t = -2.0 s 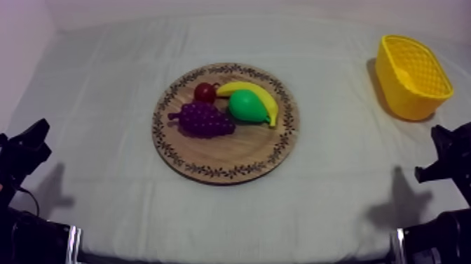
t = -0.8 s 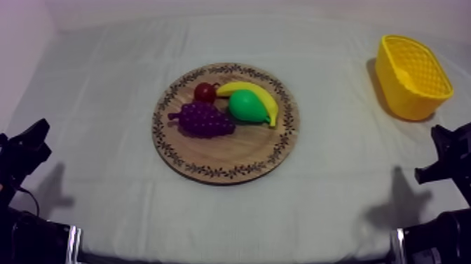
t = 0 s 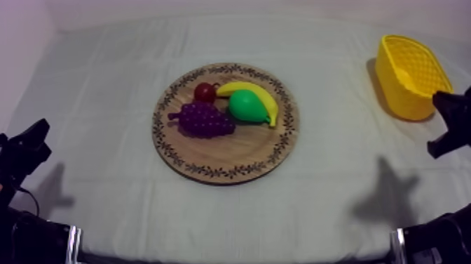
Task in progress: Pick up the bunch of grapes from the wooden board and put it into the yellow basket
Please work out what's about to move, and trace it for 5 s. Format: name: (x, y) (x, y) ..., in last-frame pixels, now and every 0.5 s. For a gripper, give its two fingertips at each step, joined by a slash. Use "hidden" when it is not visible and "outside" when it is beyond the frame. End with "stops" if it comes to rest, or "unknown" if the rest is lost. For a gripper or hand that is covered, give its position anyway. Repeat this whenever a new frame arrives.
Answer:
robot's right gripper: (441, 103)/(441, 102) (416, 44)/(417, 44) (361, 23)/(361, 23) (312, 30)/(312, 30) (271, 41)/(271, 40) (245, 54)/(246, 53) (231, 62)/(232, 61) (218, 73)/(225, 57) (214, 95)/(226, 65) (212, 122)/(221, 92) (208, 129)/(216, 100)

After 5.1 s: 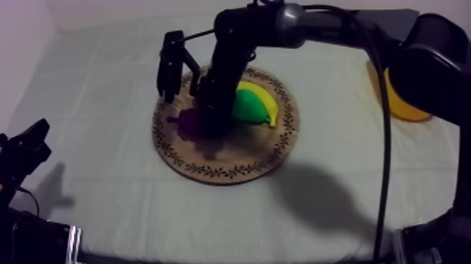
purple grape bunch: (202, 124) (201, 125) (236, 81) (271, 36) (300, 1) (418, 1) (422, 16) (422, 51) (413, 72) (406, 78) (415, 82)
robot's right gripper: (208, 130)/(216, 102) (205, 131)/(212, 103) (213, 113)/(219, 89) (248, 63)/(256, 38) outside outside (419, 6)/(441, 7) (414, 53)/(435, 54) (407, 65)/(429, 66) (408, 45)/(436, 45) (434, 39)/(461, 39)

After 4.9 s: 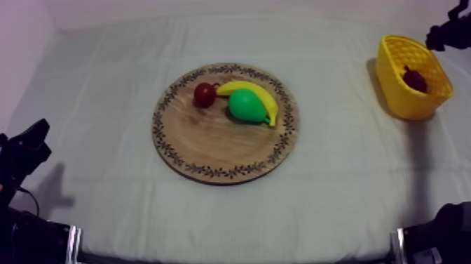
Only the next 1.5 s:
robot's right gripper: (429, 39)/(456, 39) (440, 48)/(467, 45) (427, 110)/(453, 97) (437, 133)/(440, 132)

